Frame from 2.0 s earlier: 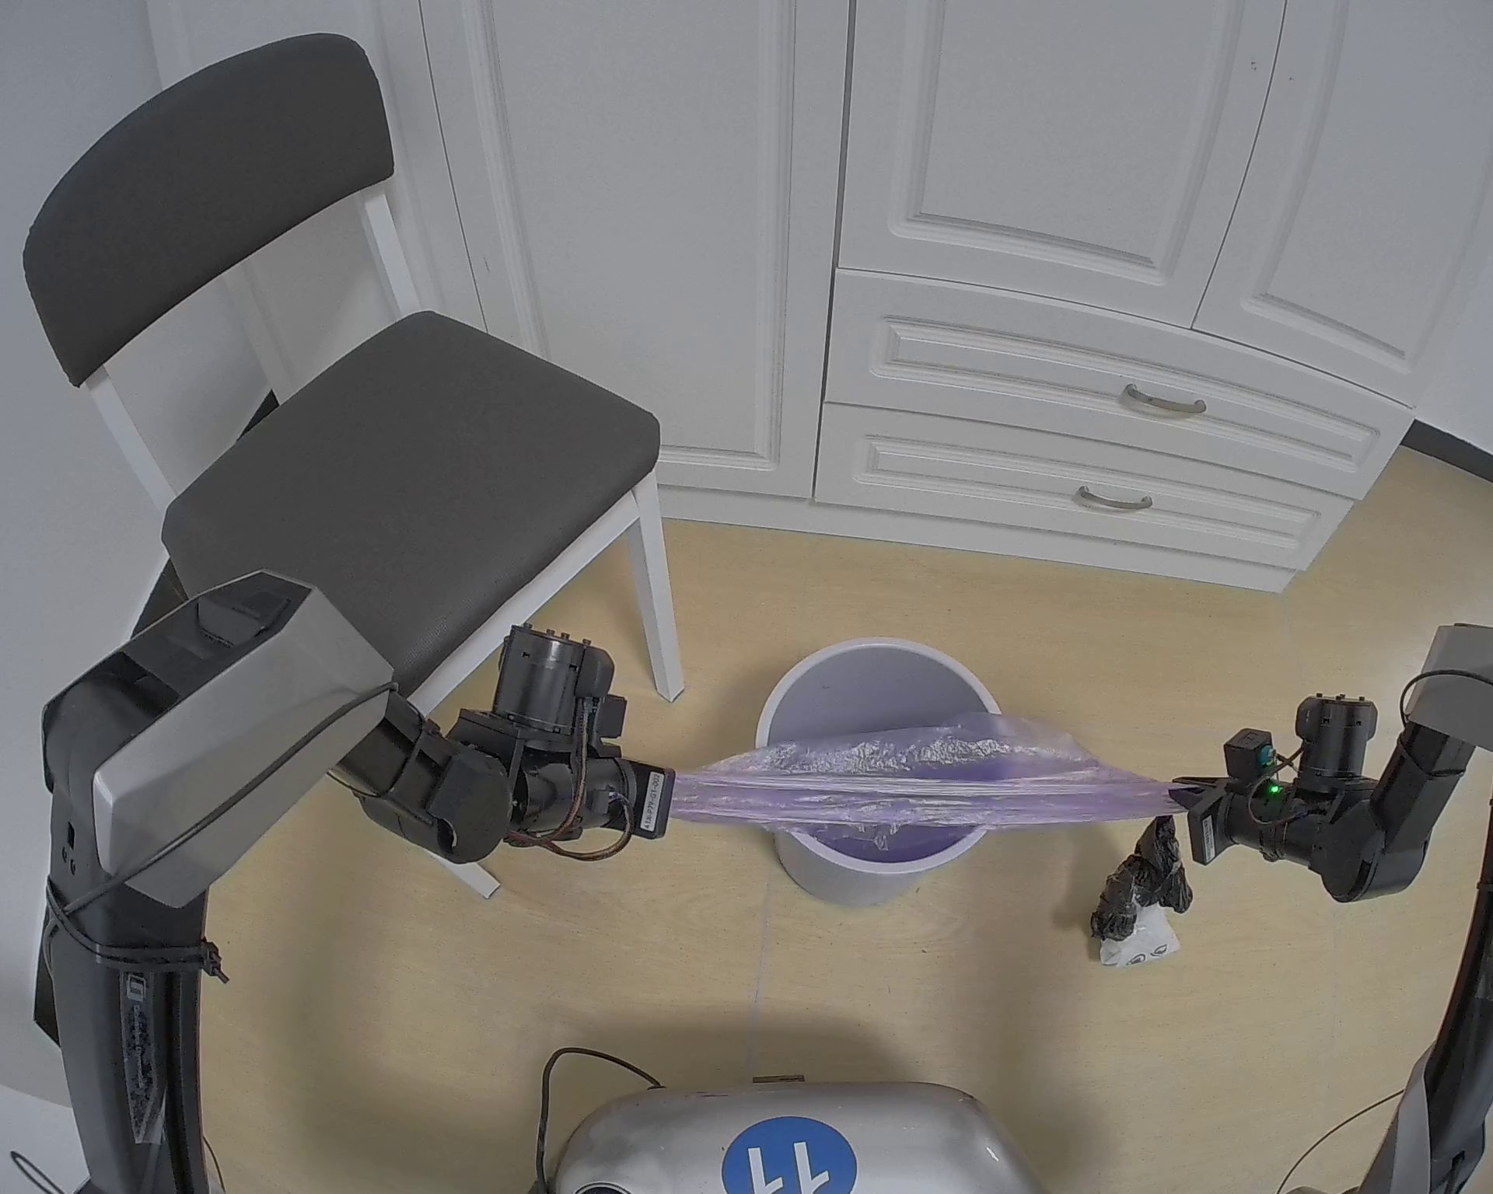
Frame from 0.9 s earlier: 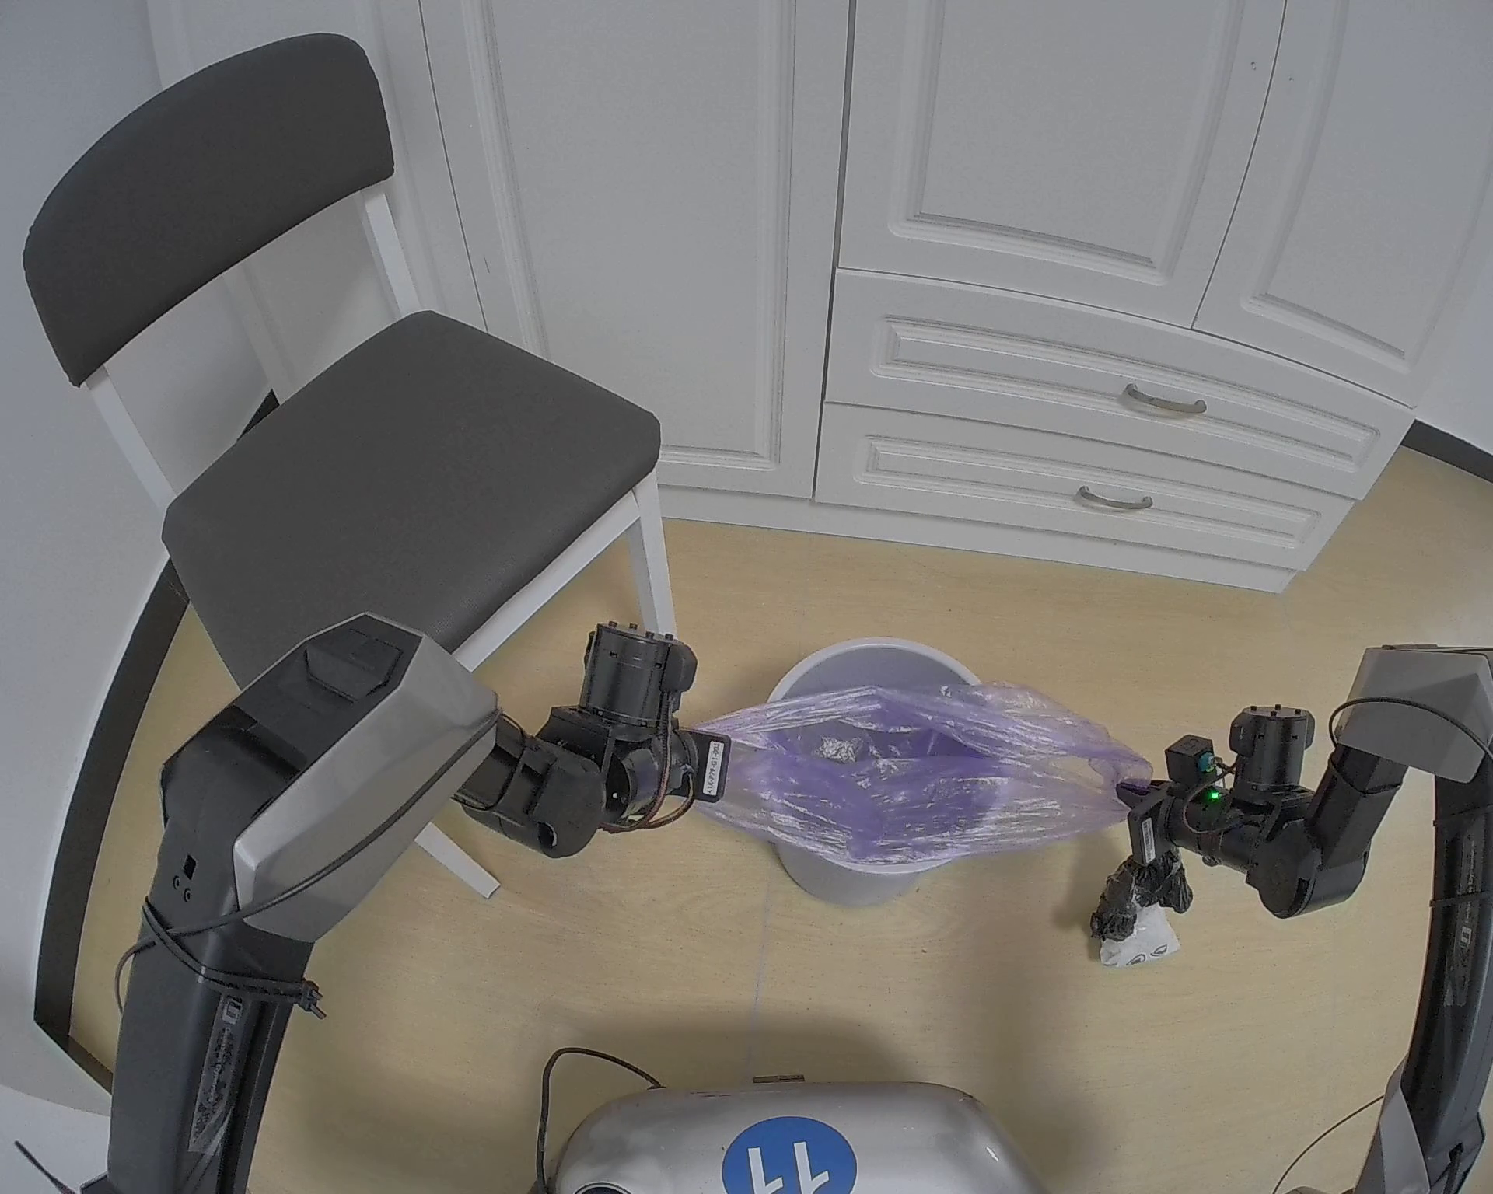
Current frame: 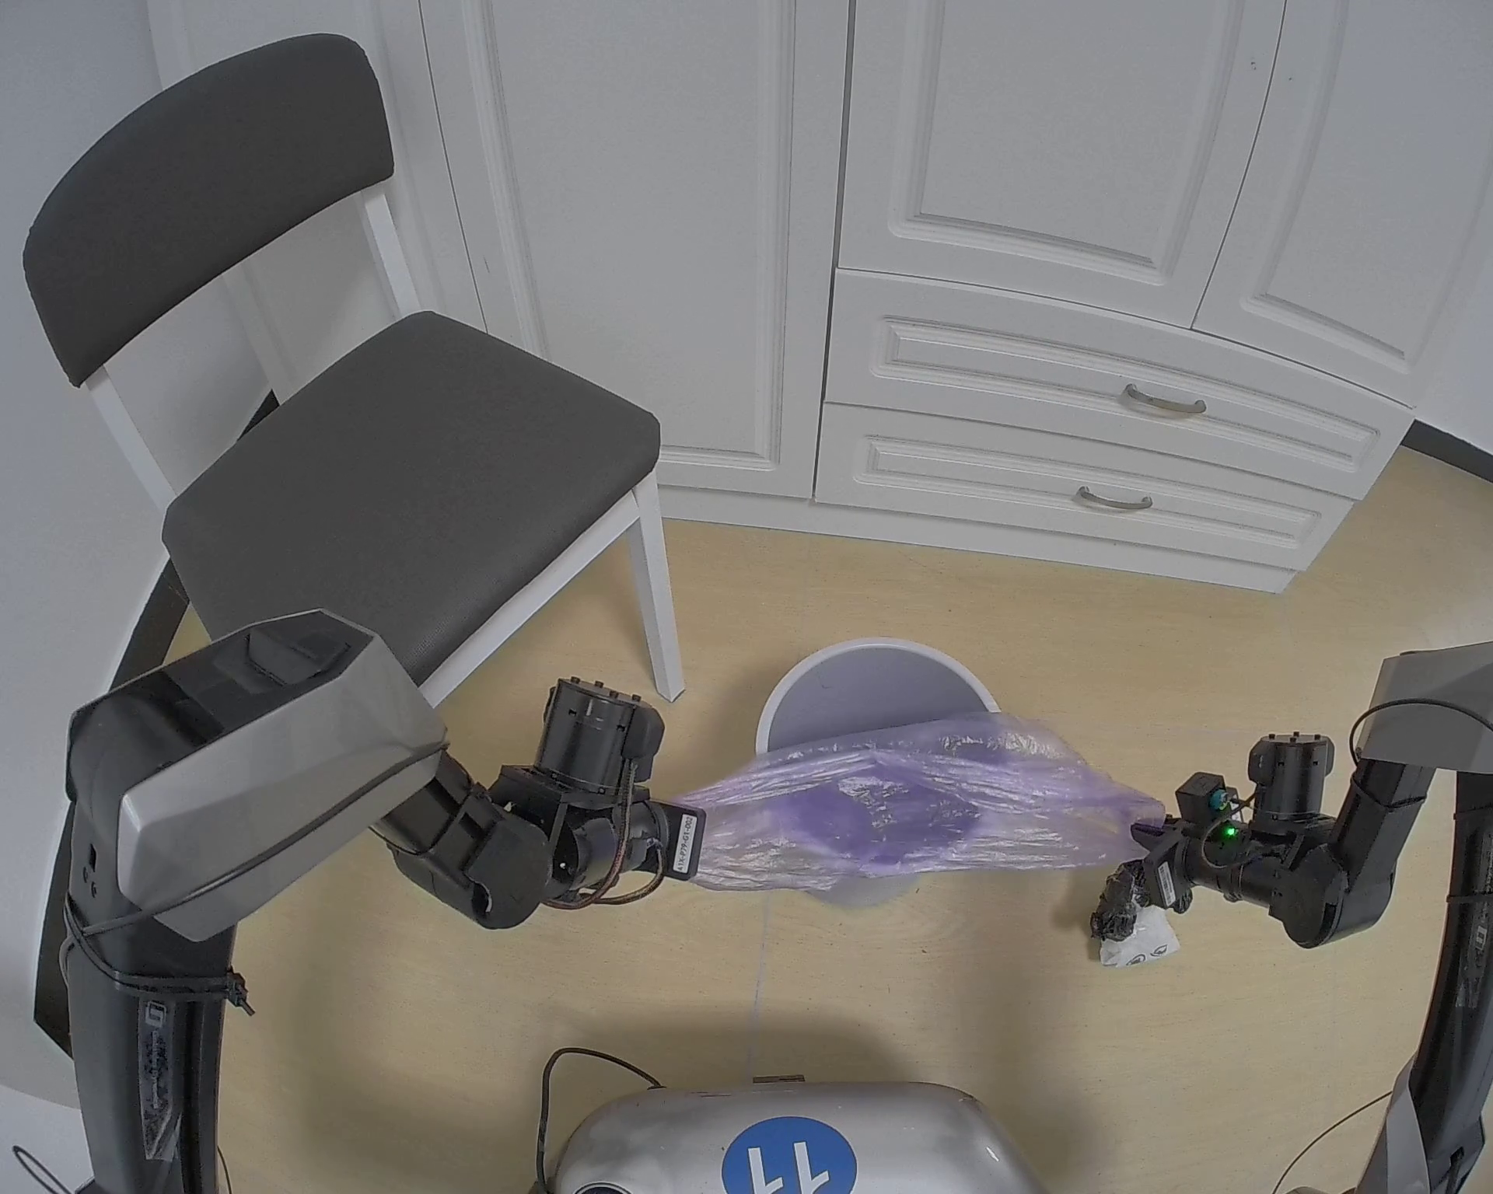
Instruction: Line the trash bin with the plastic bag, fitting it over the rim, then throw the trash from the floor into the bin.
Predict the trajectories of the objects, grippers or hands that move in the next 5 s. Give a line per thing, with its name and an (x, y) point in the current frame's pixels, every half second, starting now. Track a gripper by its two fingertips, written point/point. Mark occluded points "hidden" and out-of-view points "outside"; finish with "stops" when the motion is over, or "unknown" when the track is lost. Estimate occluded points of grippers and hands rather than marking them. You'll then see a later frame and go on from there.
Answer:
purple plastic bag: (914, 807) (898, 809) (884, 809) (887, 793) (890, 776) (889, 792) (885, 824) (877, 828) (863, 802) (856, 818) (854, 830)
robot's left gripper: (667, 815)/(673, 816) (668, 820)/(674, 821) (655, 817)/(660, 818) (612, 799)/(618, 800) (579, 774)/(585, 775) (571, 820)/(577, 822) (595, 885)/(601, 886) (618, 820)/(624, 821) (588, 779)/(594, 779) stops
robot's right gripper: (1138, 832)/(1141, 829) (1105, 854)/(1109, 850) (1088, 845)/(1091, 842) (1124, 800)/(1128, 797) (1151, 771)/(1154, 768) (1163, 804)/(1166, 800) (1142, 855)/(1145, 851) (1112, 853)/(1115, 850) (1098, 830)/(1102, 827) (1070, 864)/(1135, 805) (1086, 838)/(1148, 773)

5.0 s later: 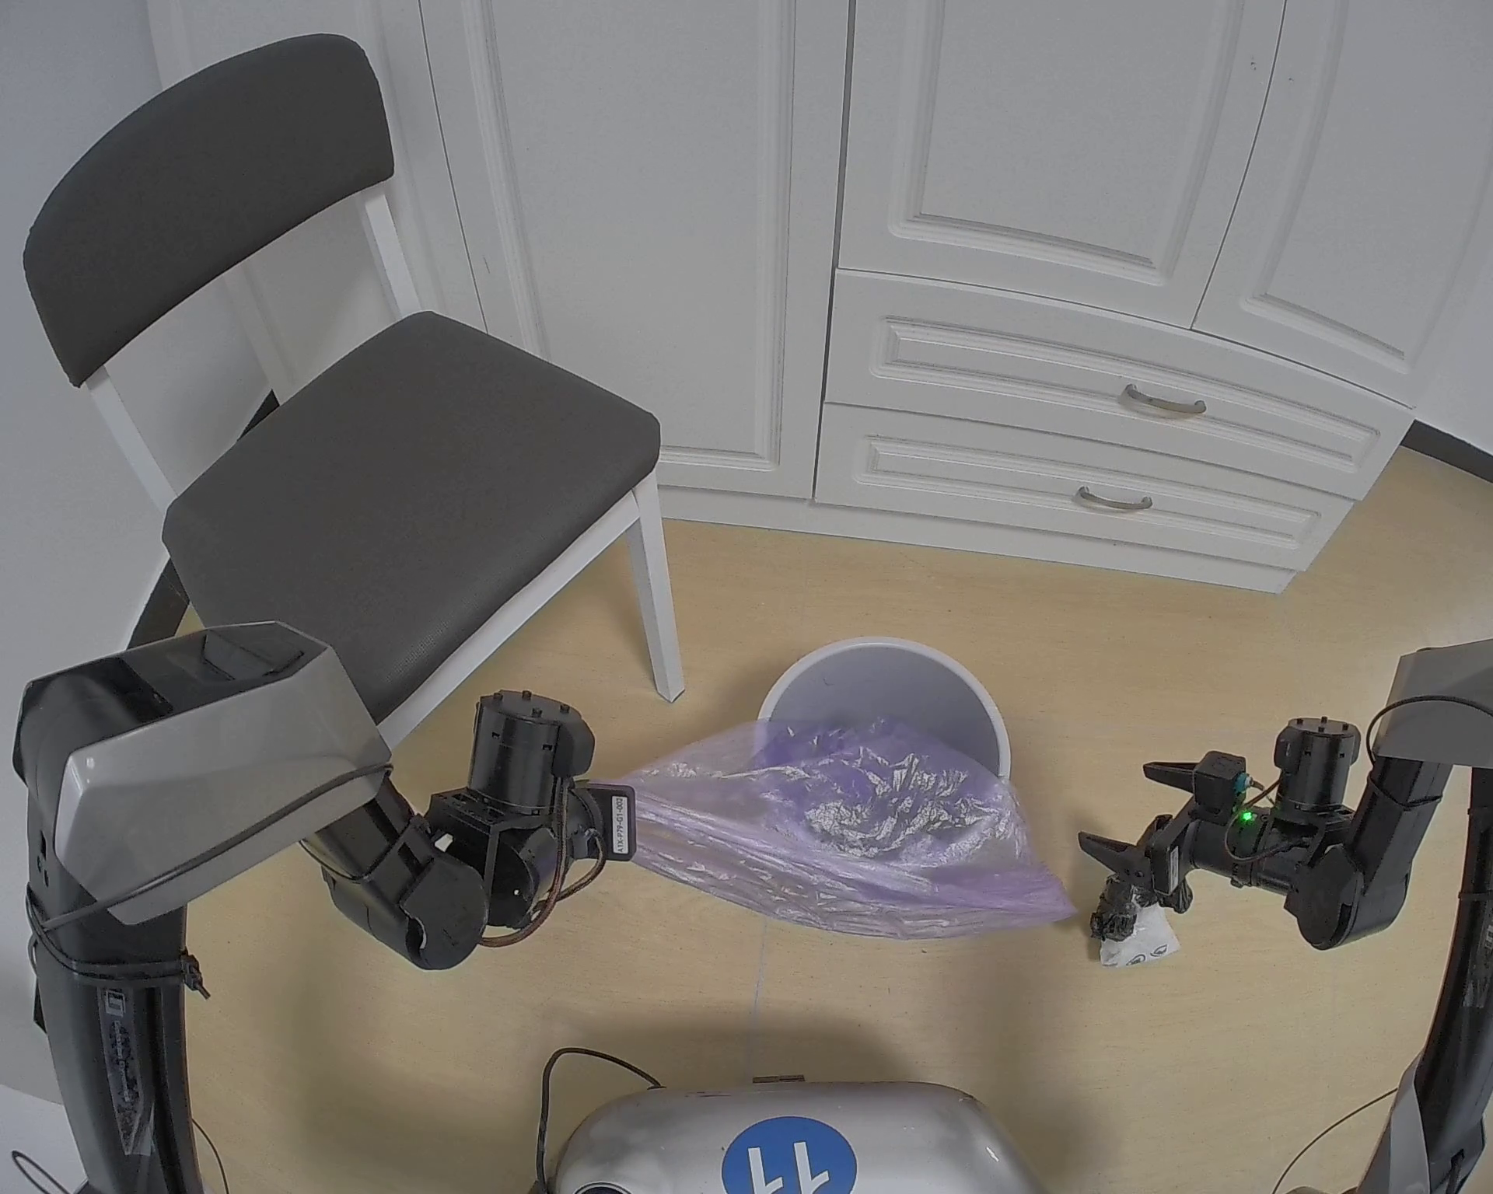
purple plastic bag: (854, 830) (845, 830) (815, 828) (784, 838) (770, 845) (776, 840) (785, 851) (802, 843) (820, 827) (835, 820) (856, 810)
robot's left gripper: (589, 787)/(595, 787) (535, 796)/(650, 808) (511, 791)/(630, 808) (451, 787)/(566, 793) (449, 752)/(559, 753) (478, 762)/(589, 763) stops
robot's right gripper: (1086, 838)/(1148, 773) (960, 852)/(1044, 764) (825, 863)/(915, 765) (831, 856)/(921, 761) (793, 850)/(882, 753) (778, 954)/(858, 841) (732, 998)/(800, 895) (779, 836)/(857, 751) (835, 762)/(916, 689) (876, 726)/(955, 661) (912, 687)/(993, 628)

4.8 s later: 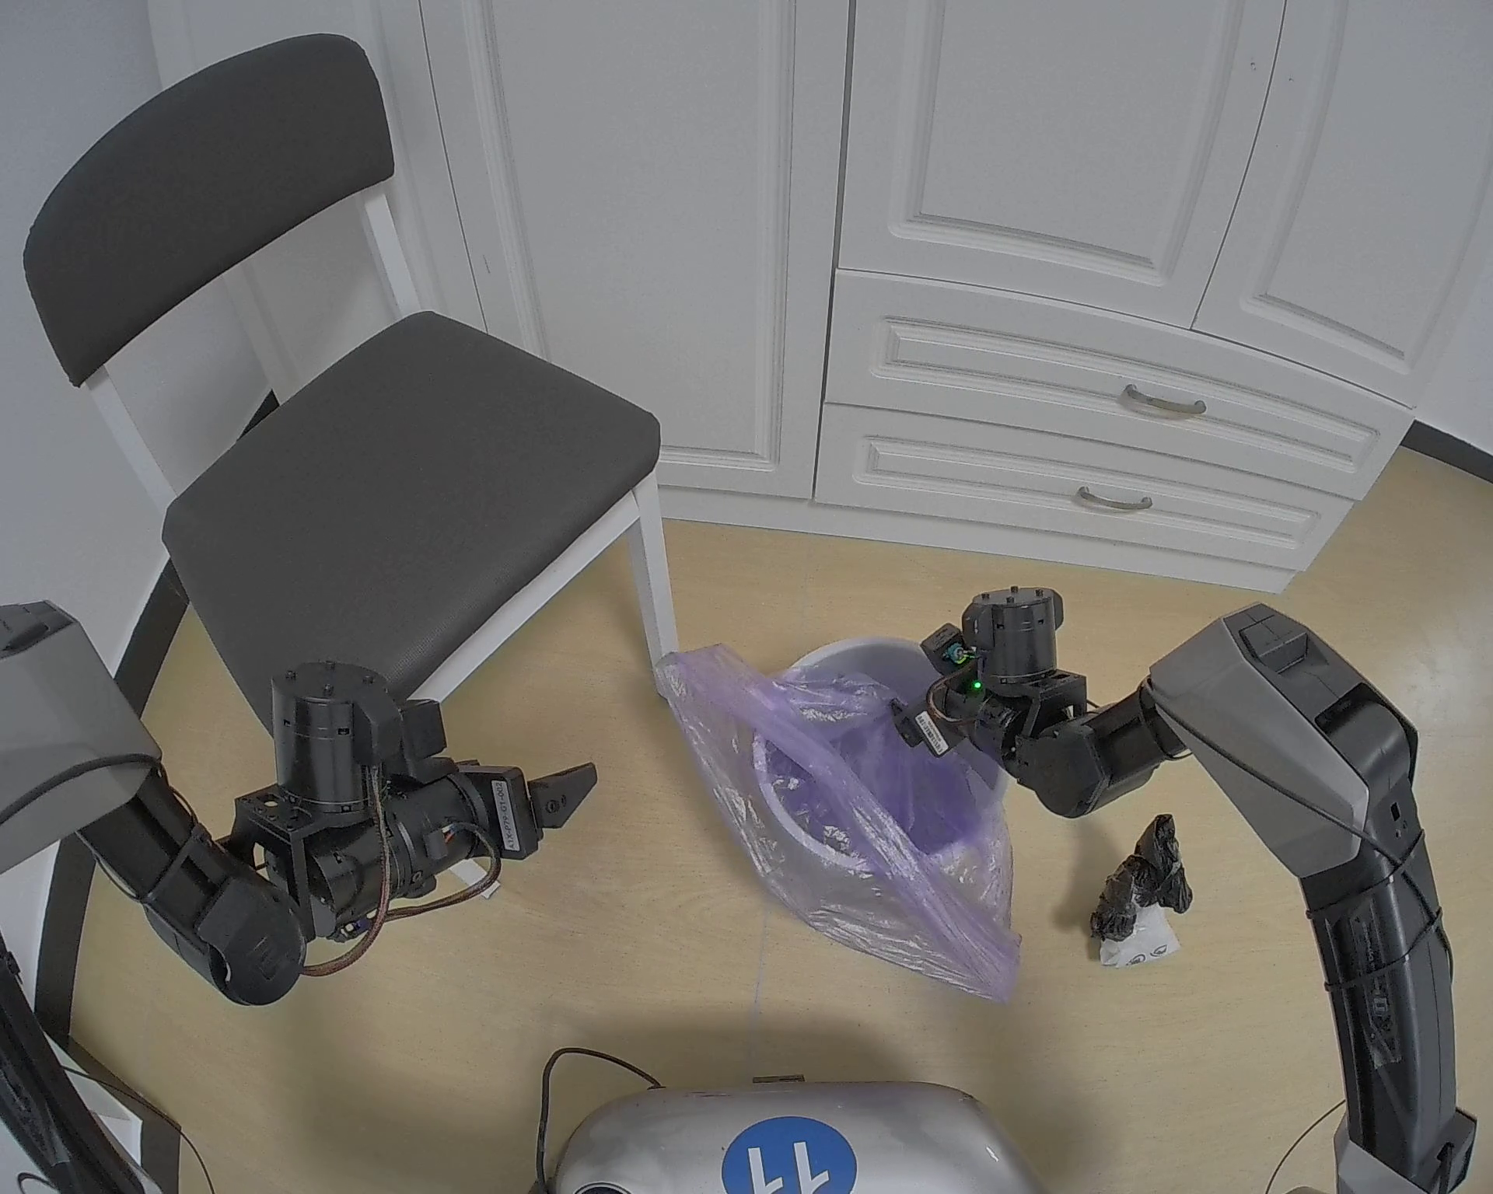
purple plastic bag: (849, 816) (866, 801) (880, 788) (881, 788) (882, 788) (882, 788) (877, 791) (866, 798) (857, 807) (861, 798) (867, 785)
robot's right gripper: (900, 702)/(980, 641) (938, 659)/(1020, 603) (972, 640)/(1054, 593) (990, 647)/(1072, 611) (948, 608)/(1040, 560) (892, 729)/(978, 649) (893, 739)/(971, 670) (861, 744)/(866, 740) (816, 751)/(821, 748) (859, 740)/(865, 739) (931, 677)/(937, 676)

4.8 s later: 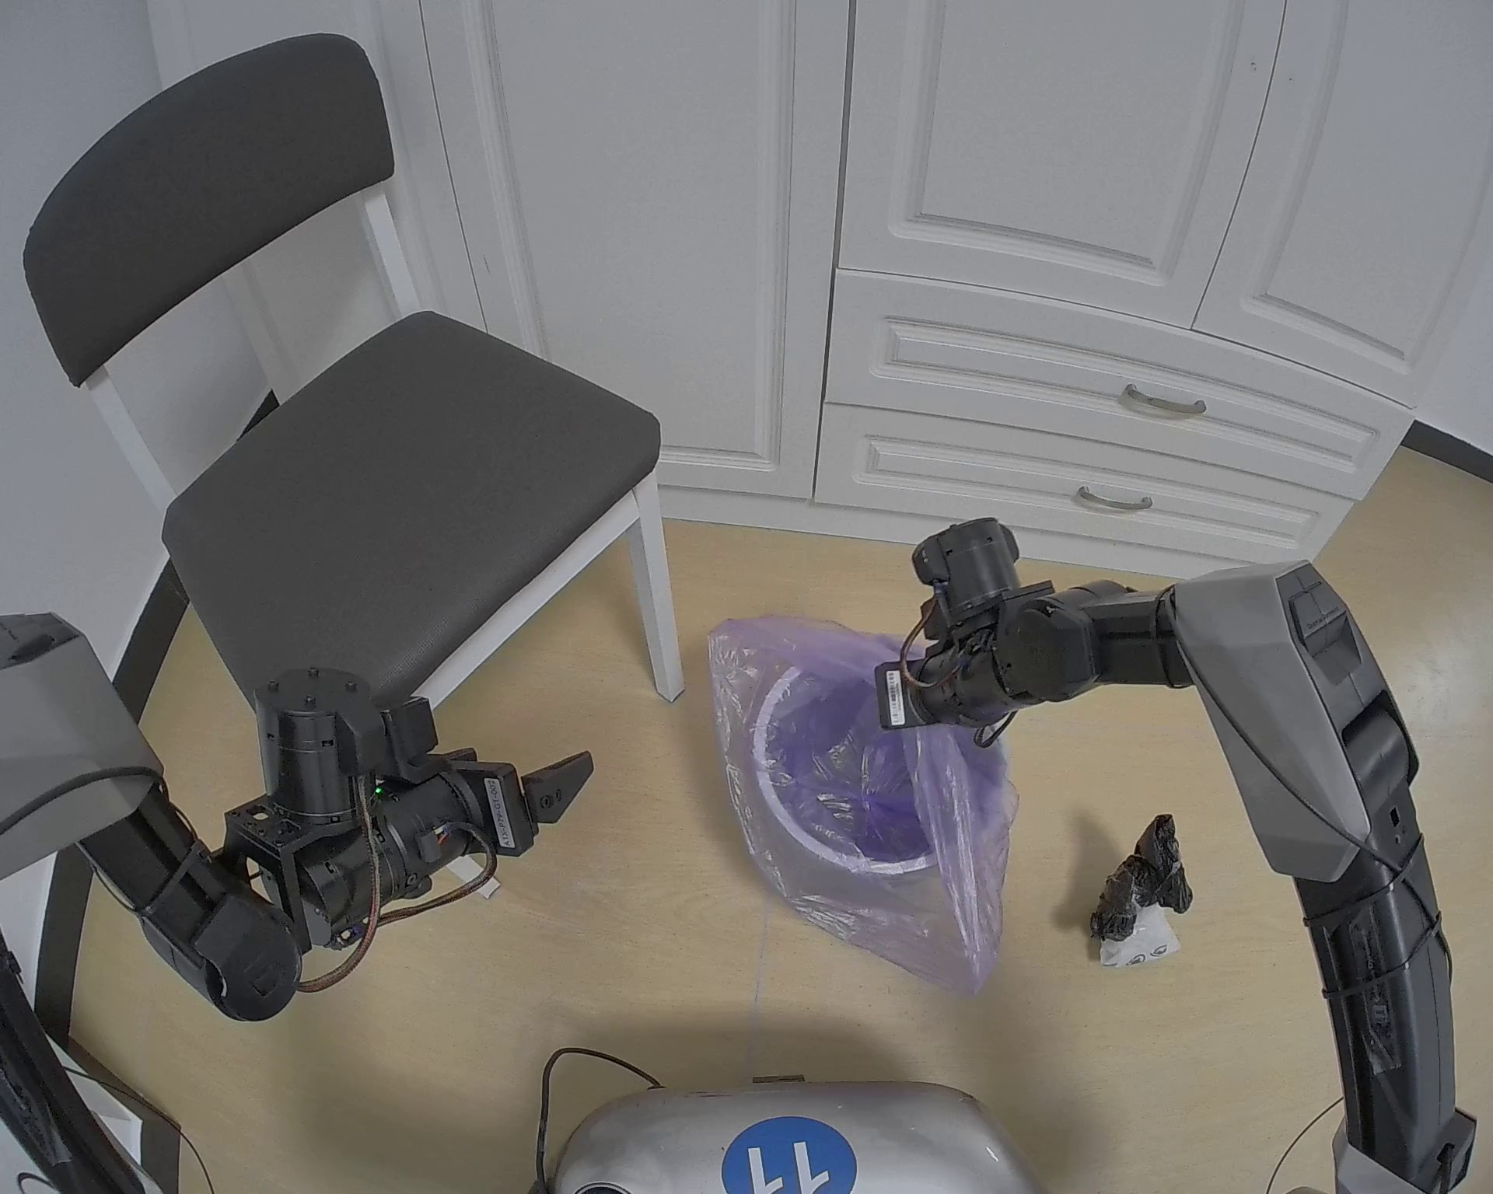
purple plastic bag: (863, 793) (872, 774) (882, 756) (878, 769) (874, 782) (870, 795) (874, 788) (877, 781) (896, 774) (889, 779) (881, 773)
robot's left gripper: (474, 756)/(585, 758) (476, 760)/(586, 762) (476, 762)/(586, 764) (476, 764)/(586, 766) (475, 767)/(585, 769) (477, 768)/(588, 772) (492, 763)/(606, 790) (604, 695)/(715, 738) (583, 692)/(696, 733) (582, 678)/(696, 718) (597, 683)/(712, 724)
robot's right gripper: (905, 704)/(910, 703) (970, 633)/(975, 633) (989, 624)/(993, 624) (941, 605)/(1032, 594) (909, 652)/(1003, 604) (886, 776)/(970, 697) (915, 761)/(1000, 685) (999, 699)/(1089, 641) (1076, 682)/(1159, 642) (1038, 728)/(1115, 696) (989, 710)/(1068, 692)

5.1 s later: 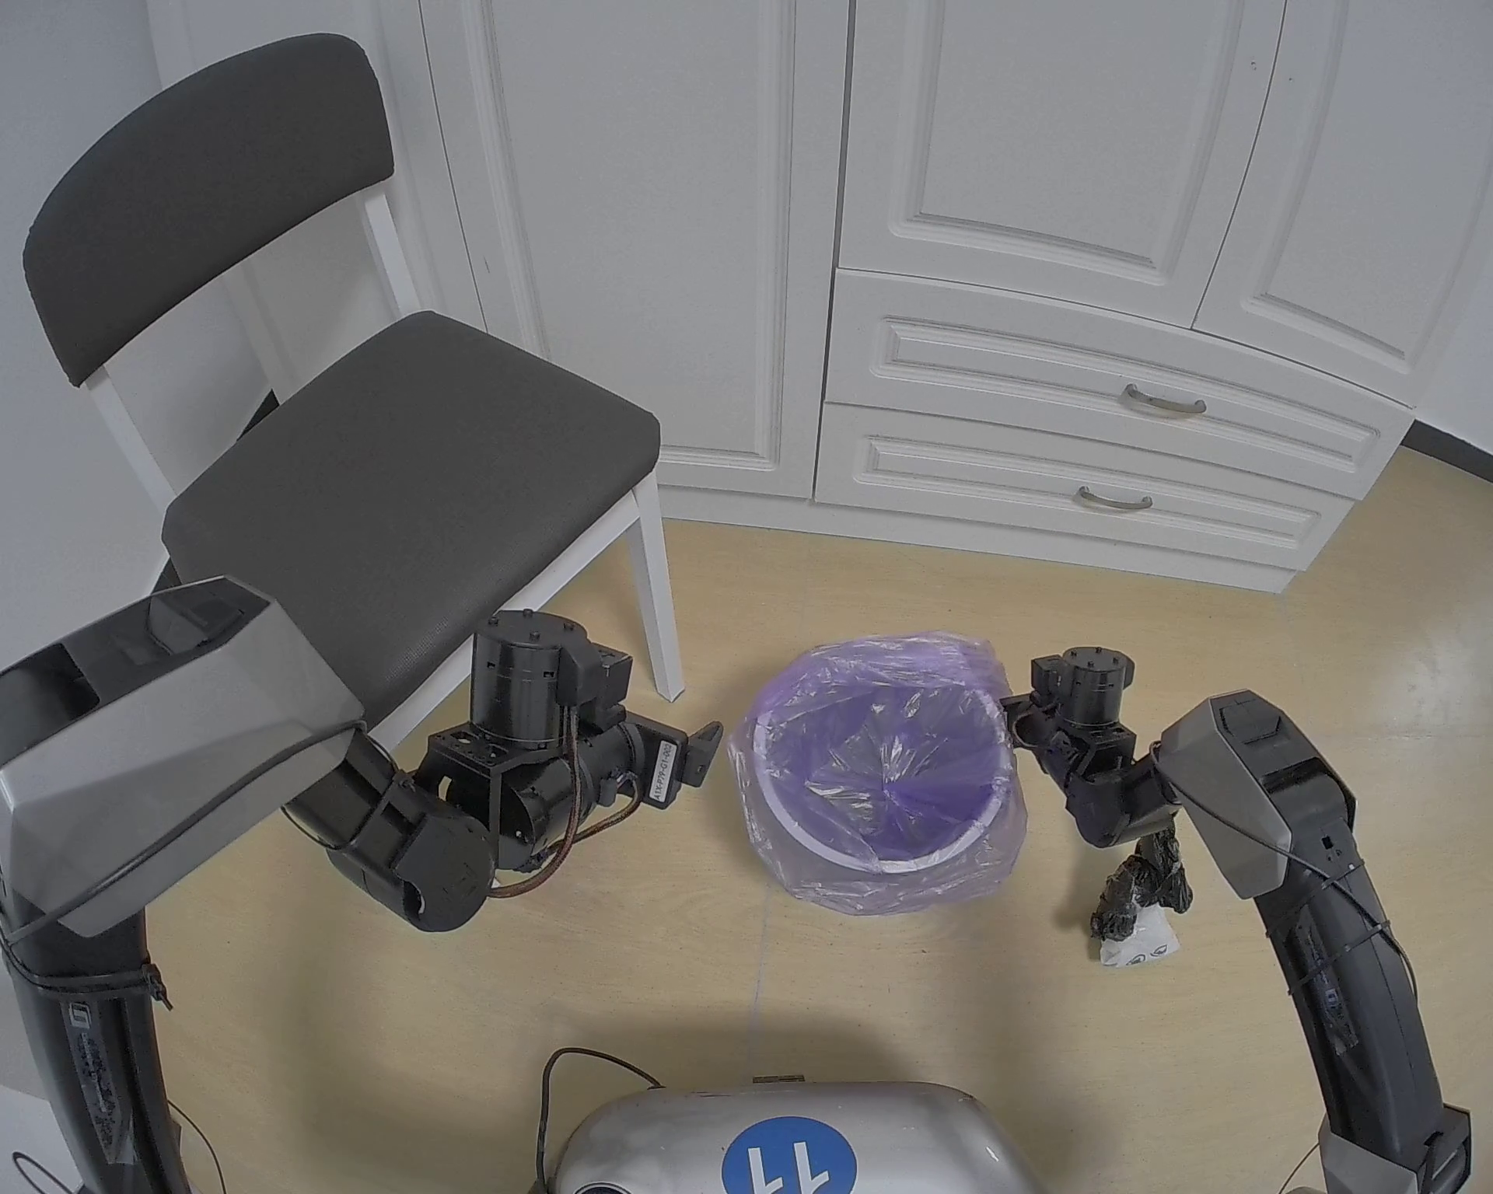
purple plastic bag: (880, 772) (858, 800) (857, 803) (865, 794) (864, 788) (858, 781) (856, 780) (854, 789) (859, 816) (851, 849) (849, 832)
light grey trash bin: (882, 770) (857, 791) (845, 797) (844, 795) (844, 795) (844, 795) (842, 795) (842, 793) (848, 815) (835, 856) (835, 856)
robot's left gripper: (599, 685)/(713, 726) (600, 694)/(715, 734) (604, 703)/(718, 741) (672, 710)/(780, 762) (698, 681)/(800, 731) (670, 641)/(770, 682) (636, 635)/(733, 666) (626, 655)/(720, 685) (627, 679)/(722, 715) (616, 699)/(712, 737) (608, 686)/(706, 717)
robot's right gripper: (975, 693)/(1054, 678) (952, 759)/(1028, 735) (963, 768)/(1039, 729) (981, 706)/(1061, 668) (948, 643)/(1031, 618) (930, 615)/(1013, 598) (918, 611)/(999, 598) (920, 652)/(997, 640) (918, 690)/(995, 676) (917, 683)/(994, 669) (943, 672)/(1019, 680)

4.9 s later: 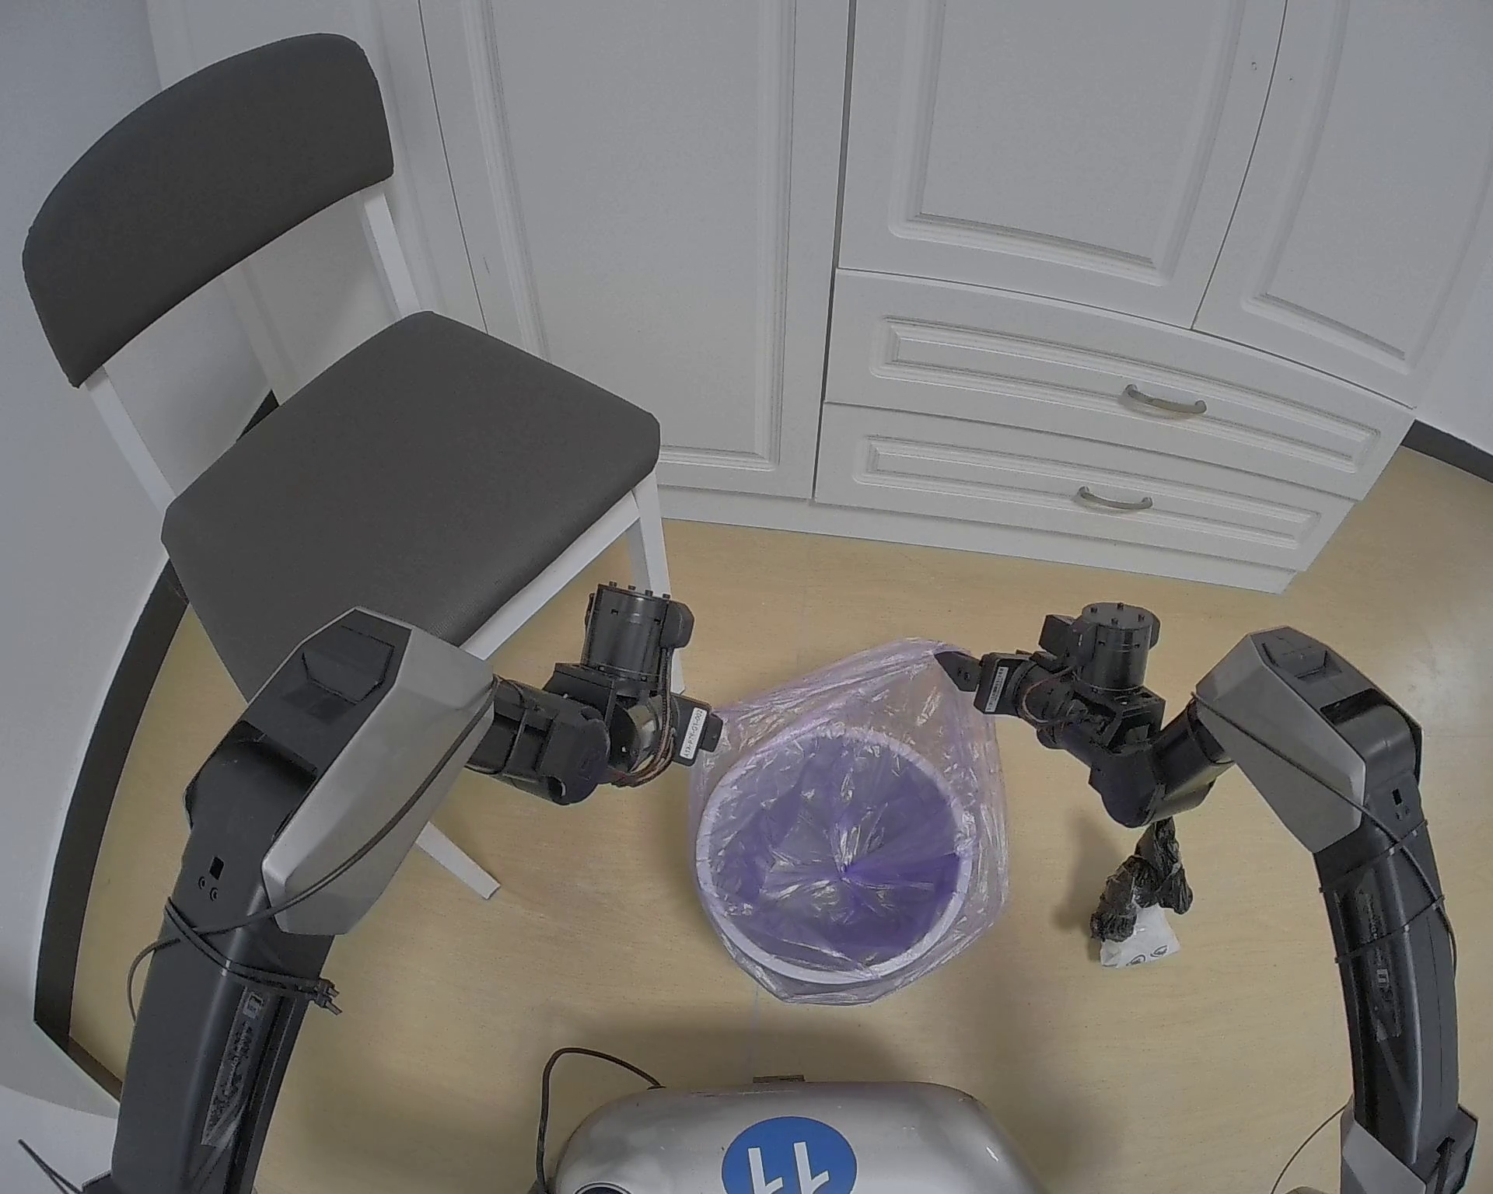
purple plastic bag: (849, 830) (850, 838) (851, 845) (847, 857) (838, 868) (827, 864) stops
robot's left gripper: (609, 686)/(707, 717) (603, 698)/(700, 729) (601, 711)/(698, 742) (593, 737)/(688, 769) (576, 766)/(664, 806) (576, 758)/(663, 797) (563, 773)/(652, 809) (548, 777)/(642, 812) (588, 793)/(680, 834) (602, 757)/(688, 796) (588, 780)/(666, 821)
robot's right gripper: (941, 653)/(1016, 658) (973, 671)/(1047, 688) (999, 761)/(1072, 744) (987, 797)/(1061, 779) (985, 820)/(1060, 805) (961, 776)/(1036, 776) (956, 766)/(1031, 769) (993, 728)/(1073, 722) (1030, 665)/(1112, 658) (1053, 656)/(1133, 653) (1046, 663)/(1125, 658)

